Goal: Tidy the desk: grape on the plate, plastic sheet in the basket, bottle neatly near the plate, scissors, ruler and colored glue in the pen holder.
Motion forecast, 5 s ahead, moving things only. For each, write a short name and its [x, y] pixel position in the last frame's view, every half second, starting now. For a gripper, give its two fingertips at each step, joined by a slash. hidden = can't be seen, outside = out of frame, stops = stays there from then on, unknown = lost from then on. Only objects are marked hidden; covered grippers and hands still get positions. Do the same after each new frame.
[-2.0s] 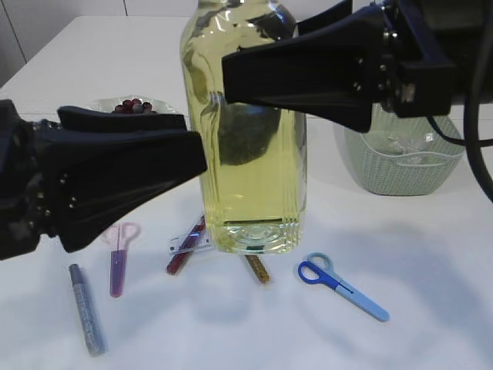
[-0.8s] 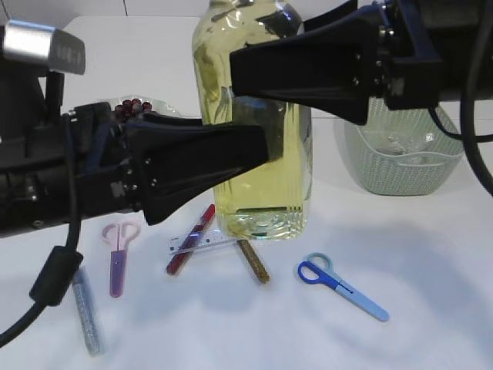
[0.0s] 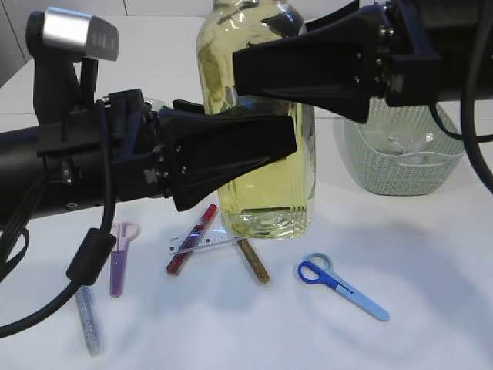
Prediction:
bottle of yellow liquid: [257, 94] [254, 90] [253, 89] [226, 87] [198, 85] [161, 80] [113, 72] [93, 67] [97, 76] [113, 110] [132, 129]
robot's left gripper: [277, 126]/[293, 136] [286, 116]/[301, 125] [287, 116]/[301, 125] [269, 123]/[281, 136] [256, 120]/[268, 132] [176, 97]/[189, 101] [130, 93]/[144, 96] [109, 89]/[124, 91] [105, 82]/[125, 90] [121, 127]/[140, 135] [150, 146]/[169, 156]
robot's right gripper: [233, 63]/[246, 48] [232, 55]/[245, 42] [231, 58]/[245, 43] [230, 75]/[248, 55] [231, 68]/[251, 51] [246, 139]/[266, 120] [332, 214]/[368, 206] [441, 253]/[486, 241] [461, 245]/outside stops

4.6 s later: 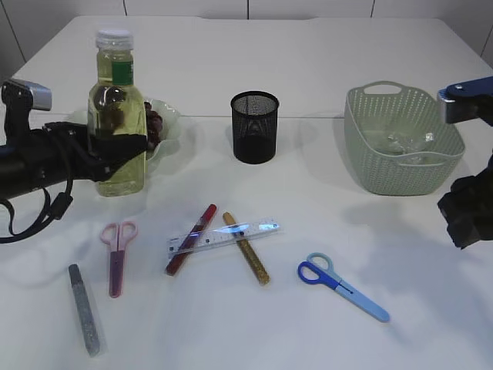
bottle of yellow liquid: [117, 119] [136, 132] [155, 145] [159, 145] [153, 149] stops
robot's left gripper: [124, 133]/[143, 140] [155, 149]/[173, 159] [162, 155]/[181, 164] [161, 156]/[180, 164] [158, 154]/[181, 163] [158, 148]/[185, 159] [154, 114]/[183, 127] [139, 53]/[170, 67] [118, 18]/[143, 27] [46, 29]/[77, 35] outside

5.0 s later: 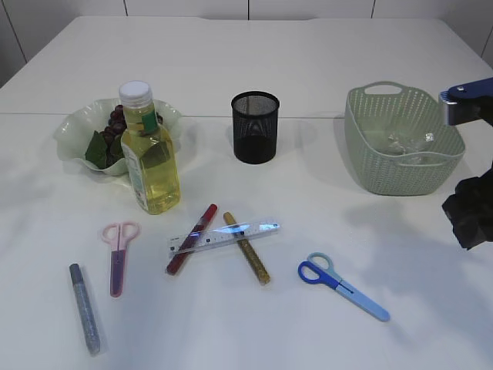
robot's right gripper: [466, 243]/outside [463, 245]/outside [435, 252]/[475, 236] [373, 274]/[405, 254] [339, 290]/[363, 271] [328, 286]/[349, 268] [327, 293]/[348, 274] [328, 292]/[347, 274] [332, 288]/[344, 276] [332, 283]/[338, 278] [325, 289]/[342, 274]

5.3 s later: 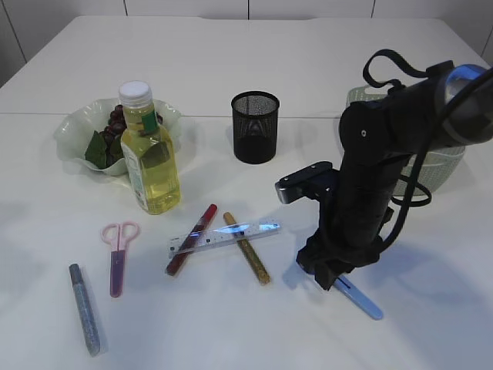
blue scissors: [338, 281] [338, 281] [339, 282] [339, 282] [339, 281] [329, 260] [312, 224] [292, 178] [253, 74] [244, 59] [253, 98]
robot's right gripper: [322, 288]/[342, 273] [321, 285]/[342, 271] [322, 286]/[344, 271] [322, 286]/[344, 270] [320, 287]/[342, 272] [325, 284]/[337, 275] [321, 280]/[334, 273] [281, 179]/[294, 176] [245, 65]/[256, 67] [237, 48]/[247, 46] [241, 75]/[250, 71]

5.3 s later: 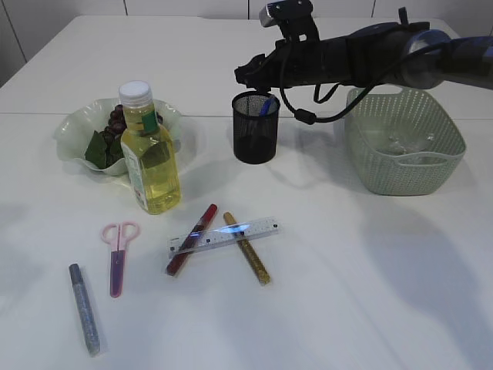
robot's left gripper: outside outside outside outside/[33, 222] [70, 222]/[101, 215] [89, 240]/[121, 232] [95, 241]/[127, 234] [99, 250]/[130, 243] [106, 254]/[135, 247] [108, 260]/[137, 254] [110, 259]/[139, 252]
robot's right gripper: [237, 77]/[253, 70] [252, 66]/[272, 64] [298, 58]/[323, 54] [345, 134]/[371, 126] [361, 182]/[388, 172] stops

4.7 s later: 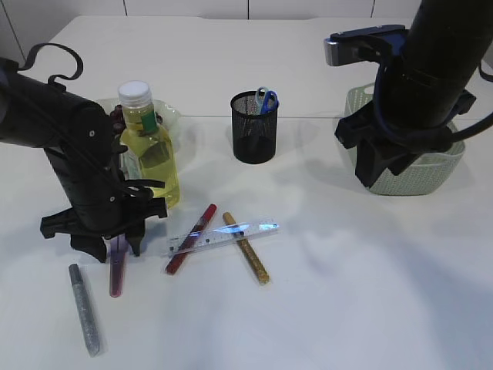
pink scissors: [119, 255] [119, 255] [120, 255] [118, 256] [113, 251] [101, 233] [77, 186] [59, 140] [100, 129] [140, 106] [157, 96]
robot's left gripper: [109, 258]/[138, 252] [110, 260]/[139, 254] [114, 259]/[134, 255] [116, 259]/[128, 256] [108, 259]/[121, 257] [98, 241]/[111, 239] [74, 191]/[89, 189] [53, 138]/[69, 136] [101, 131]/[116, 126] [141, 110]/[153, 101] [158, 99]/[170, 89]
robot's right gripper: [362, 181]/[388, 171] [362, 181]/[388, 171] [362, 181]/[388, 171] [362, 181]/[388, 171] [362, 181]/[388, 171] [362, 181]/[388, 171] [362, 181]/[387, 171] [336, 175]/[362, 168] [231, 108]/[257, 120] [200, 49]/[224, 71] [180, 22]/[204, 49]

